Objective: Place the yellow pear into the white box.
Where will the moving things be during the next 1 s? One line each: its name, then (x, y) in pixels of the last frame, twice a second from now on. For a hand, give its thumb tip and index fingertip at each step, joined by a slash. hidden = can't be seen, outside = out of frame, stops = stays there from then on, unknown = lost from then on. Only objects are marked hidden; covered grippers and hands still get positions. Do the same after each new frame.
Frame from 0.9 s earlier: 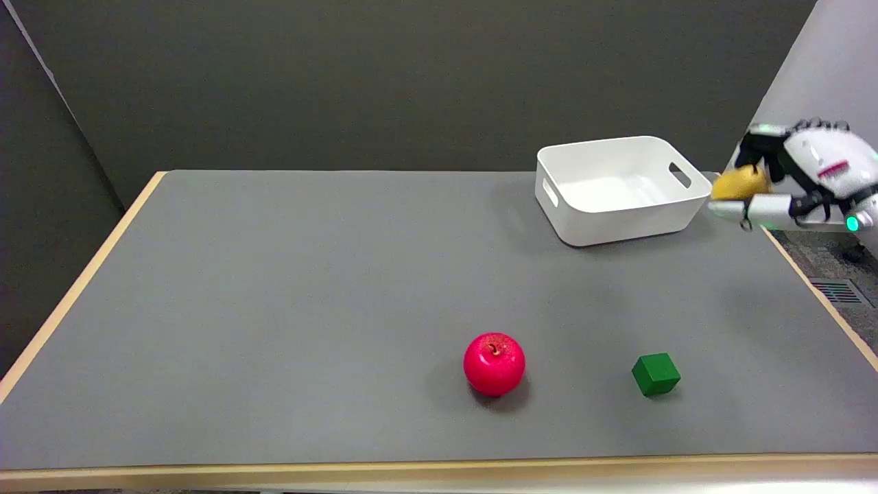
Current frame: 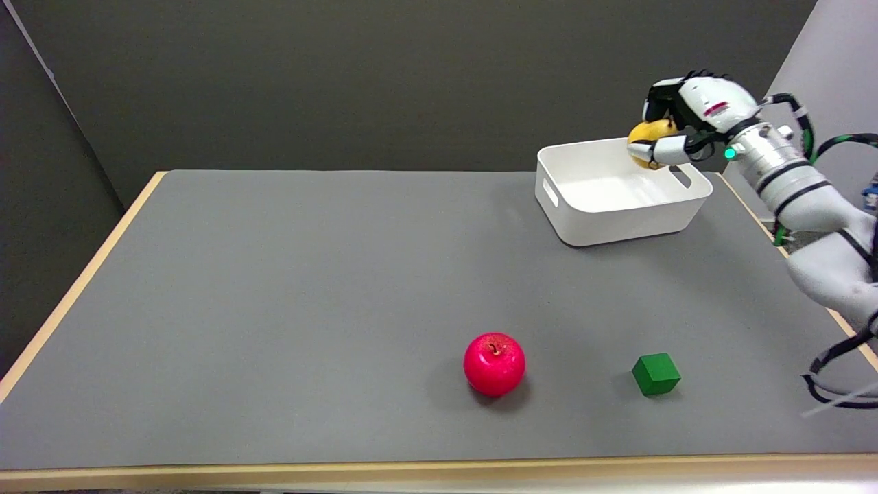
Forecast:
yellow pear: (652, 143) (621, 166) (584, 200)
white robot hand: (628, 148)/(649, 119) (599, 165)/(619, 140) (576, 152)/(591, 96)

